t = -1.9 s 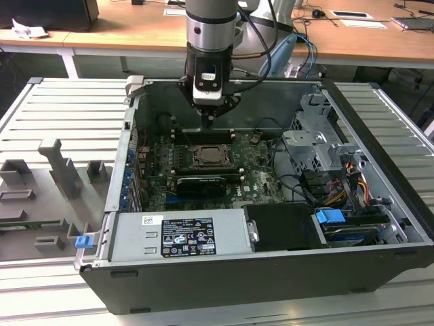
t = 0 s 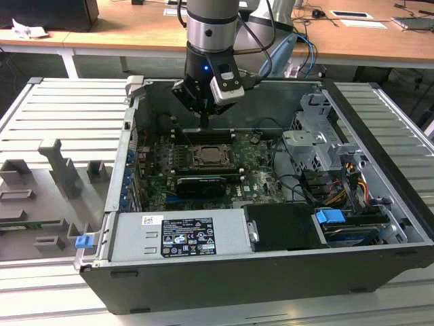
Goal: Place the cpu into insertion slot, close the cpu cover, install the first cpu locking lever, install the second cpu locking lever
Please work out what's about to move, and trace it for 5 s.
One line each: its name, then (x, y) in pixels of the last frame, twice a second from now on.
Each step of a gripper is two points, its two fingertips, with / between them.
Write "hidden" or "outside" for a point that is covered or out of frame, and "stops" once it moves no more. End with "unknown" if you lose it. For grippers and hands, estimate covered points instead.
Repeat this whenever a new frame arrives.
gripper: (204, 129)/(204, 129) (204, 129)/(203, 129) (203, 130)/(202, 130) (201, 130)/(200, 130) (200, 131)/(200, 131) (200, 132)/(200, 132) (199, 132)/(199, 132) (197, 134)/(197, 134) (195, 136)/(195, 136) (191, 137)/(190, 137) (188, 137)/(188, 137)

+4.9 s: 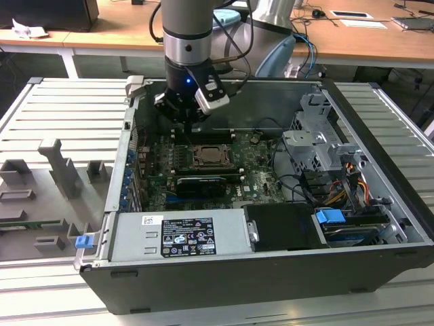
gripper: (188, 137)/(188, 137) (187, 137)/(187, 137) (186, 137)/(186, 138) (185, 138)/(185, 138) (184, 138)/(183, 138) (183, 138)/(183, 138) (183, 138)/(183, 138) (183, 139)/(182, 139) (181, 139)/(181, 139) stops

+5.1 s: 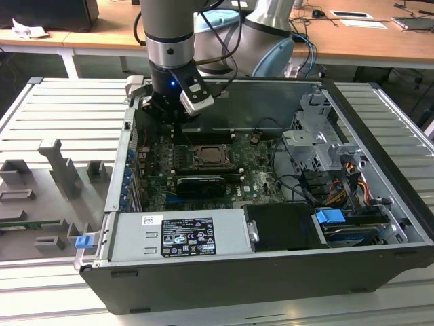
metal cpu locking lever: (185, 135) (185, 135) (185, 135) (185, 135) (185, 135) (187, 134) (189, 133) (191, 133) (192, 133) (203, 137) (207, 139)
gripper: (178, 138)/(178, 138) (177, 138)/(177, 138) (176, 138)/(176, 138) (175, 135)/(174, 135) (175, 132)/(175, 132) (179, 132)/(179, 132) (181, 132)/(181, 132) (185, 132)/(185, 132) (189, 132)/(188, 132) (191, 132)/(191, 132) (194, 132)/(194, 132)

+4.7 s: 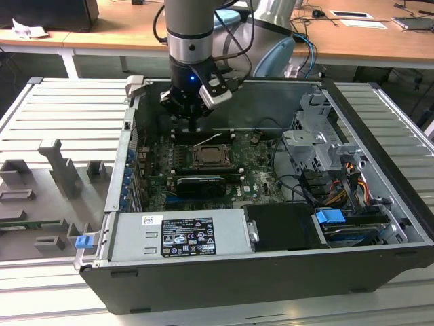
gripper: (193, 132)/(192, 132) (196, 132)/(196, 132) (199, 132)/(199, 132) (202, 132)/(202, 132) (205, 132)/(205, 132) (207, 133)/(207, 133) stops

